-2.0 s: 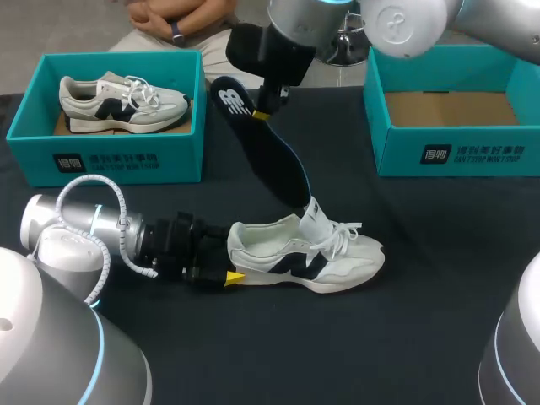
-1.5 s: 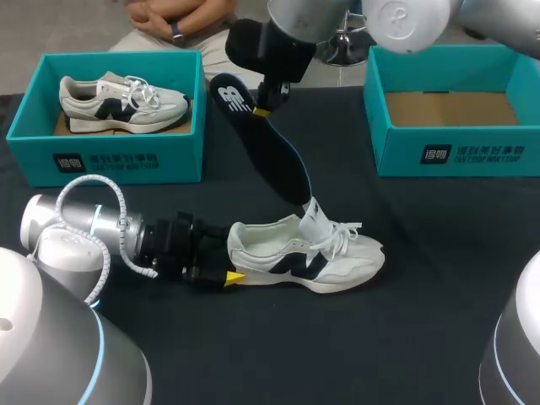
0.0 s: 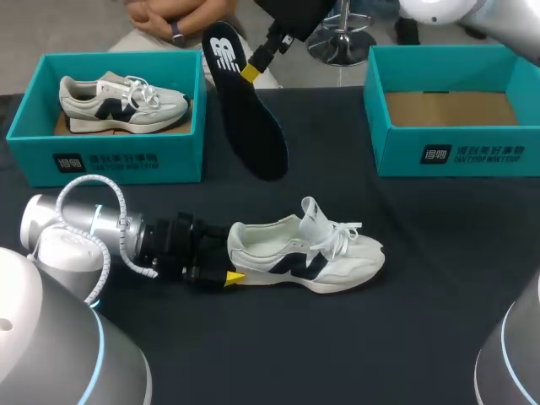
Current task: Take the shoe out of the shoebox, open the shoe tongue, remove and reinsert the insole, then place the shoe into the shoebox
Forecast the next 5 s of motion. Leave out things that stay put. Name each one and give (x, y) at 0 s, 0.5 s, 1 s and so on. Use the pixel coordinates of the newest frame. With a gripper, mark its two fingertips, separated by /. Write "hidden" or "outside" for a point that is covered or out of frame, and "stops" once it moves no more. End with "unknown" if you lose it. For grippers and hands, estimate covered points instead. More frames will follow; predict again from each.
black and blue insole: (246, 104) (252, 98) (254, 96) (253, 89) (255, 86) stops
robot's left gripper: (246, 245)/(243, 277) (246, 245)/(243, 277) (246, 245)/(243, 277) (246, 245)/(243, 277) (246, 245)/(243, 277) (246, 245)/(243, 277) (244, 244)/(240, 279) (236, 243)/(232, 280) (226, 237)/(220, 275) (216, 229)/(206, 266) (226, 215)/(212, 251)
robot's right gripper: (246, 77)/(246, 77) (257, 69)/(257, 69) (259, 68)/(259, 68) (263, 57)/(263, 57) (267, 52)/(268, 52) stops

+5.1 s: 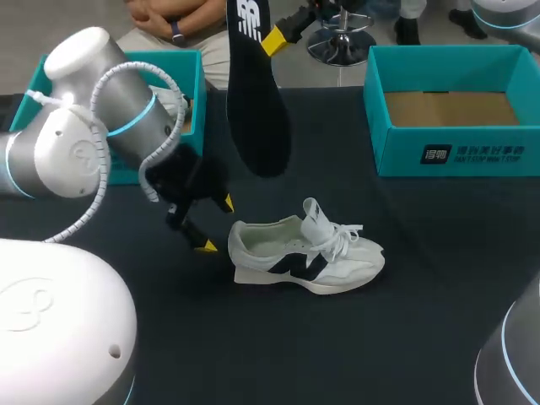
black and blue insole: (256, 84) (256, 84) (259, 80) (281, 70) (294, 64) (294, 63) (298, 62) (303, 59) (308, 59) (314, 60) (314, 60)
robot's left gripper: (227, 214)/(212, 250) (228, 212)/(213, 246) (227, 212)/(213, 247) (227, 212)/(213, 247) (227, 212)/(213, 247) (226, 205)/(215, 240) (228, 212)/(216, 247) (228, 213)/(215, 248) (228, 213)/(216, 248) (242, 200)/(231, 237) (267, 205)/(260, 240)
robot's right gripper: (265, 51)/(266, 51) (265, 51)/(266, 51) (265, 51)/(266, 51) (297, 33)/(297, 33) (306, 29)/(306, 29) (305, 29)/(306, 29) (305, 29)/(306, 29) (306, 29)/(306, 29) (325, 26)/(326, 26) stops

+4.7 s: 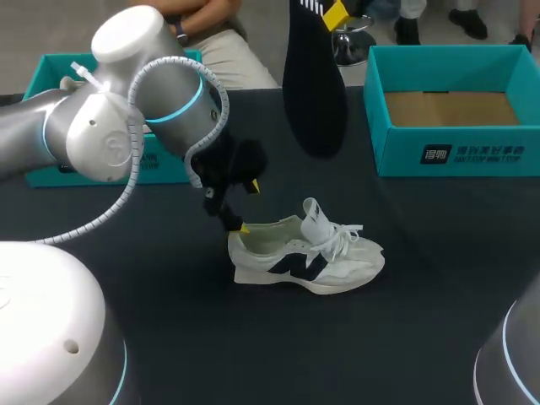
white sneaker: (306, 252) (306, 252) (306, 252) (307, 253) (307, 254) (308, 256) (302, 251) (291, 256) (288, 267) (286, 278) (287, 284)
black and blue insole: (314, 60) (314, 60) (314, 60) (324, 49) (334, 38) (342, 29) stops
robot's left gripper: (253, 196)/(244, 232) (275, 213)/(268, 247) (277, 233)/(275, 242) (274, 237)/(274, 239) (274, 238)/(274, 240) (278, 239)/(278, 241) (283, 219)/(282, 220) (287, 218)/(285, 219) (293, 232)/(290, 232) (295, 244)/(292, 245) (299, 249)/(297, 250)
robot's right gripper: (327, 26)/(327, 26) (327, 26)/(327, 26) (327, 26)/(327, 26) (329, 20)/(329, 20) outside outside stops

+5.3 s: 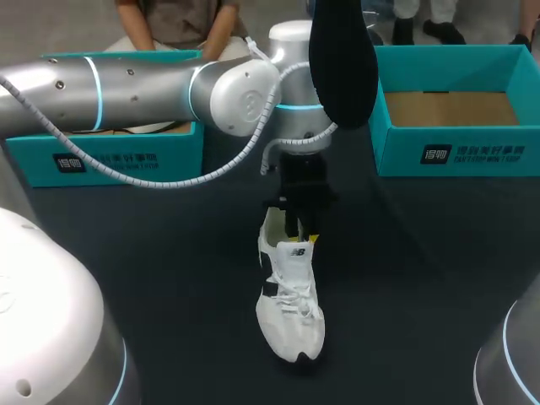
black and blue insole: (342, 29) (342, 29) (342, 29) (342, 29) (342, 29) (342, 29) (342, 29) (342, 29) (343, 32) (339, 59) (326, 95)
robot's left gripper: (306, 249)/(299, 250) (326, 225)/(289, 239) (302, 187)/(266, 214) (269, 176)/(240, 214) (259, 172)/(244, 217) (251, 172)/(249, 220) (248, 155)/(248, 195) (256, 142)/(261, 173) (266, 131)/(269, 163) stops
robot's right gripper: outside outside outside outside outside outside outside outside outside (354, 13)/(354, 13) (331, 58)/(332, 59)

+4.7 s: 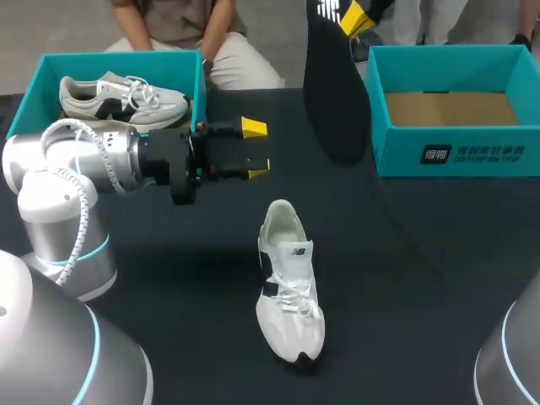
black and blue insole: (335, 75) (320, 109) (313, 134) (287, 144) (282, 146) (279, 148) (277, 154) (275, 164) (279, 173) (283, 177) (284, 174)
robot's left gripper: (265, 131)/(268, 163) (265, 131)/(268, 163) (265, 131)/(268, 163) (267, 132)/(270, 162) (273, 135)/(275, 155) (273, 145)/(274, 147) (272, 148)/(272, 150) (271, 155)/(271, 158) (275, 166)/(275, 168) stops
robot's right gripper: (345, 32)/(345, 33) (328, 73)/(328, 73) (323, 99)/(323, 99) (296, 109)/(296, 109) (284, 112)/(284, 112) (282, 114)/(282, 114) (285, 110)/(292, 119) (304, 82)/(330, 103) (319, 60)/(360, 71) (320, 65)/(372, 60) (314, 59)/(367, 52)

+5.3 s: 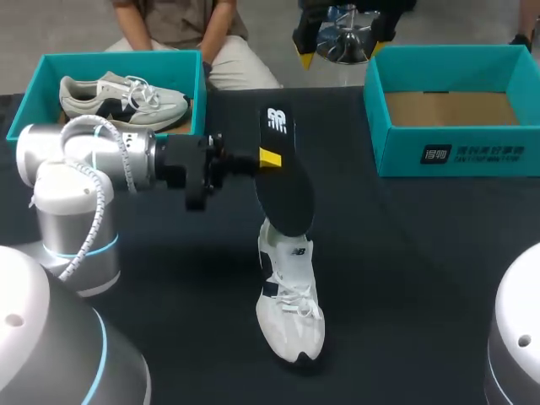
black and blue insole: (283, 170) (289, 156) (291, 154) (293, 153) (289, 145) (290, 139) (291, 132) (291, 126) (287, 118) (282, 114) (281, 111)
robot's left gripper: (280, 162)/(279, 164) (286, 150)/(285, 152) (288, 146)/(288, 148) (290, 145)/(290, 147) (287, 136)/(287, 139) (288, 130)/(288, 133) (288, 129)/(288, 133) (289, 125)/(289, 129) (284, 124)/(284, 127) (279, 121)/(279, 123) (279, 120)/(279, 123)

